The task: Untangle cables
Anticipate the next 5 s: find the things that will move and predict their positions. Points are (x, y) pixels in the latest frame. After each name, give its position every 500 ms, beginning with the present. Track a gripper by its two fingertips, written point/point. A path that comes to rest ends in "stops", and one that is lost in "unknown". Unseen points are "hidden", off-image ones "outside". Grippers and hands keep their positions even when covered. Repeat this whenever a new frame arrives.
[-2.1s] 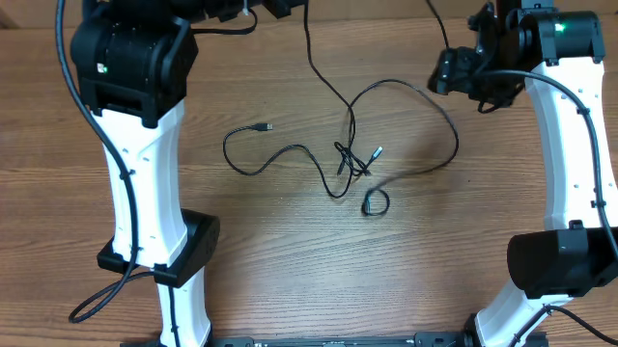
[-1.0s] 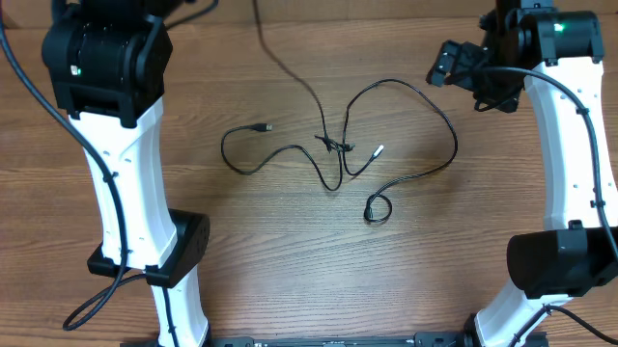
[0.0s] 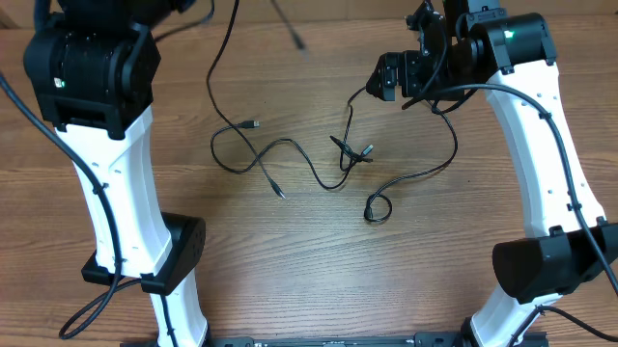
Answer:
short black cable: (227, 72) (183, 62) (140, 51) (113, 63) (110, 104) (106, 115) (101, 127) stops
robot's left gripper: outside outside outside outside (78, 38)/(79, 36) (38, 60)/(72, 28) outside/(29, 12) (41, 113)/(80, 80) (40, 119)/(82, 85) (27, 175)/(74, 138) (35, 186)/(71, 164)
robot's right gripper: (372, 89)/(417, 89) (372, 90)/(417, 90) (372, 89)/(417, 89) (372, 91)/(417, 91) (368, 109)/(411, 110) stops

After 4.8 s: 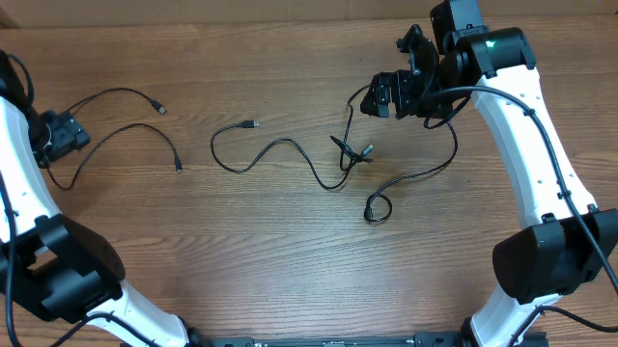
short black cable: (100, 129) (100, 129) (95, 106) (70, 91) (91, 130) (91, 130) (91, 130) (91, 130) (91, 129) (94, 115) (97, 95)
robot's left gripper: (31, 180)/(78, 151) (53, 178)/(56, 176) (9, 48)/(9, 48) (13, 29)/(13, 29) (5, 129)/(46, 101) (11, 62)/(56, 28) (113, 170)/(137, 158) (102, 216)/(103, 216) (91, 200)/(92, 200) (96, 163)/(96, 163) (115, 112)/(115, 112)
robot's right gripper: (365, 109)/(407, 110) (365, 109)/(407, 109) (366, 111)/(408, 112) (366, 112)/(408, 113) (365, 119)/(407, 121) (365, 119)/(406, 121) (365, 120)/(406, 121) (364, 119)/(406, 120) (364, 118)/(406, 120) (364, 118)/(406, 120) (366, 123)/(407, 126)

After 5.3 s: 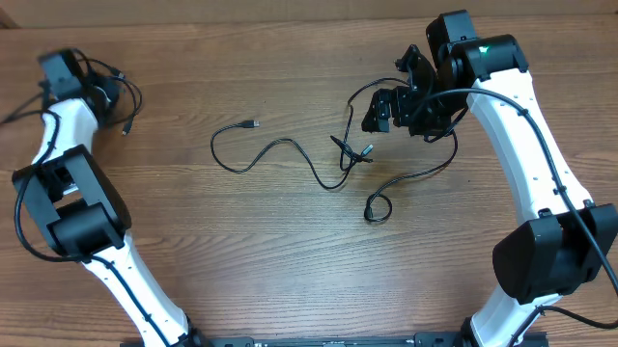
short black cable: (99, 90) (99, 90) (99, 90) (99, 90) (99, 90) (99, 90) (99, 90) (96, 84) (91, 70) (89, 63) (89, 63)
robot's left gripper: (113, 96)/(113, 96) (118, 122)/(120, 119) (143, 142)/(144, 141) (120, 127)/(120, 126) (98, 102)/(100, 100) (97, 85)/(98, 85) (157, 142)/(157, 142) (128, 134)/(129, 134) (109, 108)/(109, 108) (122, 104)/(122, 103) (81, 49)/(83, 47)

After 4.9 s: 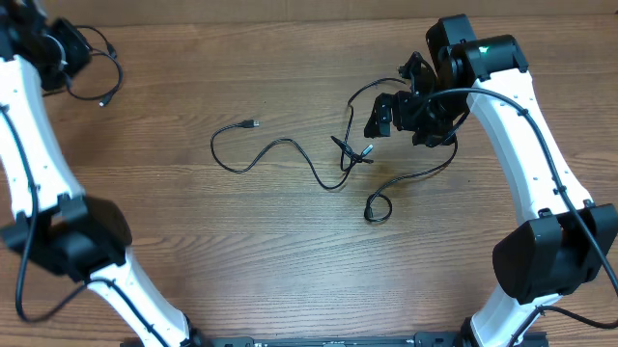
wavy black USB cable: (284, 154) (284, 154) (284, 154) (284, 154) (284, 154) (284, 154) (281, 151) (280, 146) (291, 138) (301, 144) (317, 161)
black cable with looped end: (395, 148) (395, 148) (395, 148) (395, 148) (395, 148) (395, 148) (394, 147) (392, 146) (387, 148) (388, 153) (387, 158)
robot's left gripper: (87, 54)/(87, 54) (157, 91)/(191, 66) (232, 137)/(279, 126) (233, 169)/(274, 152) (214, 181)/(250, 158) (220, 176)/(256, 154) (220, 180)/(256, 157) (221, 179)/(257, 155) (250, 171)/(282, 150) (219, 178)/(242, 163) (243, 163)/(265, 148)
robot's right gripper: (369, 134)/(412, 140) (366, 126)/(408, 131) (366, 127)/(408, 132) (335, 147)/(376, 138) (335, 155)/(365, 146) (345, 155)/(356, 152) (347, 153)/(347, 153) (327, 114)/(327, 114) (341, 114)/(341, 114) (382, 112)/(385, 112) (363, 107)/(414, 115)

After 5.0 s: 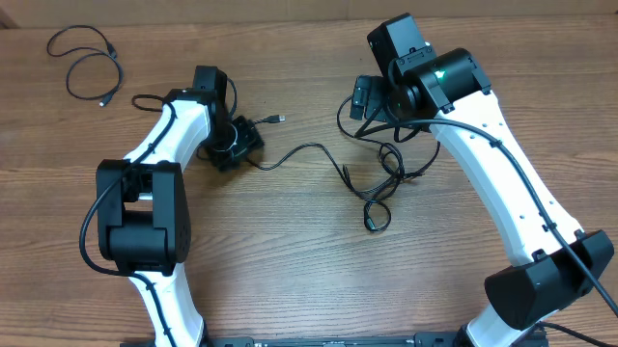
wavy black USB cable: (317, 161) (317, 161) (317, 161) (317, 161) (317, 161) (317, 161) (315, 162) (311, 163) (256, 148) (197, 139) (191, 149)
black cable with looped end: (387, 158) (387, 158) (387, 158) (387, 158) (387, 158) (387, 158) (387, 158) (385, 159) (359, 136) (333, 114) (331, 114)
robot's left gripper: (243, 163)/(265, 148) (253, 174)/(278, 155) (247, 170)/(265, 155) (237, 172)/(253, 160) (235, 168)/(247, 159) (241, 161)/(257, 150) (240, 163)/(248, 158) (231, 146)/(231, 146) (209, 4)/(209, 3) outside (195, 42)/(213, 33)
robot's right gripper: (363, 107)/(414, 115) (362, 106)/(413, 115) (362, 106)/(413, 115) (362, 107)/(414, 116) (362, 107)/(414, 116) (361, 105)/(413, 114) (362, 107)/(414, 116) (362, 106)/(413, 115) (359, 103)/(410, 111) (336, 100)/(385, 107) (330, 104)/(379, 110)

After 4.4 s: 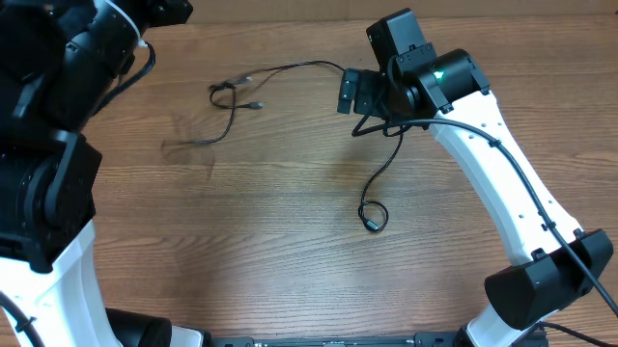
wavy black USB cable: (198, 137) (192, 147) (186, 158) (183, 164) (182, 166) (182, 168) (218, 146) (303, 132) (331, 143) (342, 158) (326, 173)
black cable with looped end: (333, 114) (331, 114) (329, 114) (328, 113) (328, 112) (328, 112) (341, 112) (361, 121) (368, 127) (372, 132) (357, 140)
robot's left gripper: outside (192, 18)/(200, 13) (181, 85)/(223, 77) (187, 120)/(227, 126) (204, 133)/(238, 138) (224, 139)/(224, 139) (257, 85)/(257, 85) (317, 73)/(317, 73) (315, 75)/(315, 75) (353, 94)/(353, 94) (325, 81)/(325, 81)
robot's right gripper: (342, 99)/(392, 108) (330, 104)/(379, 110) (333, 112)/(382, 115) (336, 116)/(386, 117) (338, 112)/(387, 113) (338, 110)/(388, 110) (346, 101)/(395, 105) (357, 70)/(392, 82) (342, 77)/(361, 77) (360, 62)/(373, 64) (411, 69)/(433, 77)

